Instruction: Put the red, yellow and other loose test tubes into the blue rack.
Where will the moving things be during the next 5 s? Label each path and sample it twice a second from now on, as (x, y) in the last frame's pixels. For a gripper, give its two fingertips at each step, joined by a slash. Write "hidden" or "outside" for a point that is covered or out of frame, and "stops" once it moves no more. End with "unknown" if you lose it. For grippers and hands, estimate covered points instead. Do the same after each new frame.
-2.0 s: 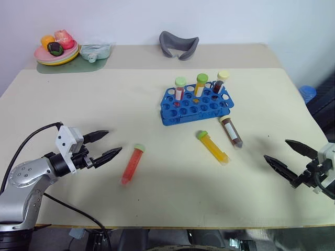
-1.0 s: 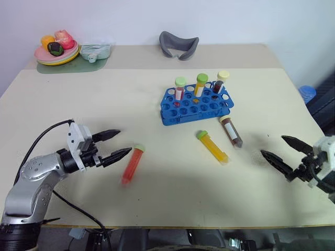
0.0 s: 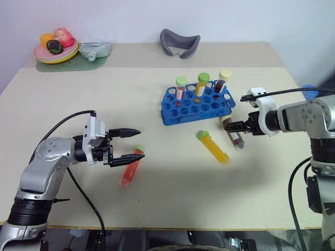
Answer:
brown test tube with cream cap: (231, 132) (231, 132) (229, 133) (219, 138) (211, 140) (209, 141) (210, 141) (212, 140) (214, 138) (228, 71) (224, 82)
yellow test tube with green cap: (214, 147) (214, 147) (213, 148) (212, 149) (205, 151) (202, 155) (201, 156) stops
right gripper: (225, 128)/(238, 125) (217, 125)/(231, 123) (220, 124)/(231, 122) (218, 123)/(230, 120) (214, 129)/(229, 120) (200, 137)/(215, 128) (194, 139)/(209, 131) (199, 137)/(210, 132) (204, 135)/(211, 132) (220, 59)/(236, 58) (221, 71)/(231, 70)

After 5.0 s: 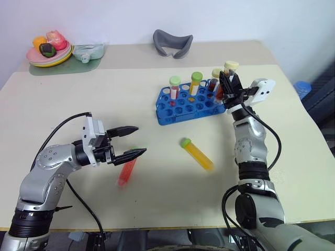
brown test tube with cream cap: (224, 82) (226, 87) (225, 87) (226, 87) (227, 87) (227, 87) (227, 87) (227, 87) (229, 86) (229, 87) (227, 92)
right gripper: (221, 71)/(231, 70) (223, 76)/(233, 76) (223, 76)/(233, 76) (222, 77)/(233, 77) (216, 86)/(232, 85) (217, 92)/(237, 89) (217, 90)/(235, 88) (218, 85)/(233, 84) (220, 84)/(233, 84) (222, 85)/(234, 85) (220, 89)/(231, 89)

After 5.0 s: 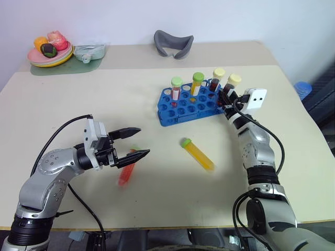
yellow test tube with green cap: (199, 155) (199, 155) (199, 155) (199, 155) (199, 155) (199, 154) (204, 130) (205, 103) (210, 74) (213, 85) (208, 89)
right gripper: (220, 89)/(231, 89) (215, 94)/(233, 92) (224, 117)/(241, 107) (189, 145)/(201, 135) (184, 150)/(196, 139) (188, 151)/(198, 142) (193, 123)/(204, 119) (196, 90)/(209, 88) (204, 57)/(220, 57) (210, 71)/(223, 73) (205, 77)/(219, 79)

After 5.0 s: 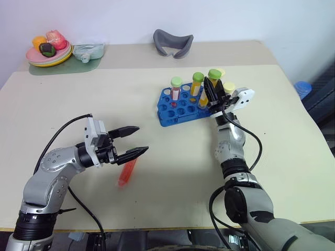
yellow test tube with green cap: (208, 89) (207, 91) (207, 96) (208, 101) (207, 101) (208, 101) (209, 101) stops
left gripper: (140, 128)/(149, 147) (139, 127)/(149, 145) (138, 125)/(148, 144) (138, 124)/(148, 142) (131, 118)/(144, 133) (126, 131)/(139, 145) (118, 145)/(132, 158) (119, 153)/(133, 165) (127, 152)/(139, 162) (128, 152)/(137, 161) (125, 153)/(132, 160)
right gripper: (205, 77)/(219, 79) (203, 80)/(217, 82) (203, 82)/(221, 81) (203, 84)/(225, 80) (214, 99)/(236, 88) (215, 156)/(220, 131) (210, 165)/(211, 137) (206, 163)/(207, 135) (203, 163)/(207, 135) stops

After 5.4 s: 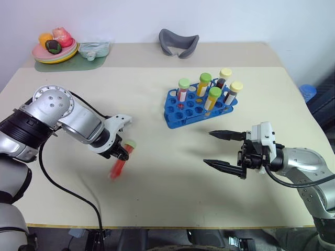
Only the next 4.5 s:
red test tube with light green cap: (122, 160) (139, 132) (161, 98) (183, 83) (187, 89) (191, 94) (192, 97) (193, 99) (192, 100) (191, 107)
left gripper: (122, 154)/(128, 158) (139, 127)/(144, 130) (160, 93)/(165, 99) (181, 77)/(187, 85) (186, 83)/(191, 91) (191, 88)/(195, 97) (192, 92)/(196, 100) (192, 94)/(196, 103) (192, 93)/(197, 104) (191, 87)/(199, 108)
right gripper: (203, 160)/(209, 133) (203, 157)/(208, 129) (208, 137)/(222, 119) (214, 125)/(235, 114) (212, 129)/(232, 118) (210, 133)/(230, 121) (212, 136)/(232, 125) (216, 140)/(237, 127) (220, 144)/(240, 129) (221, 143)/(241, 129)

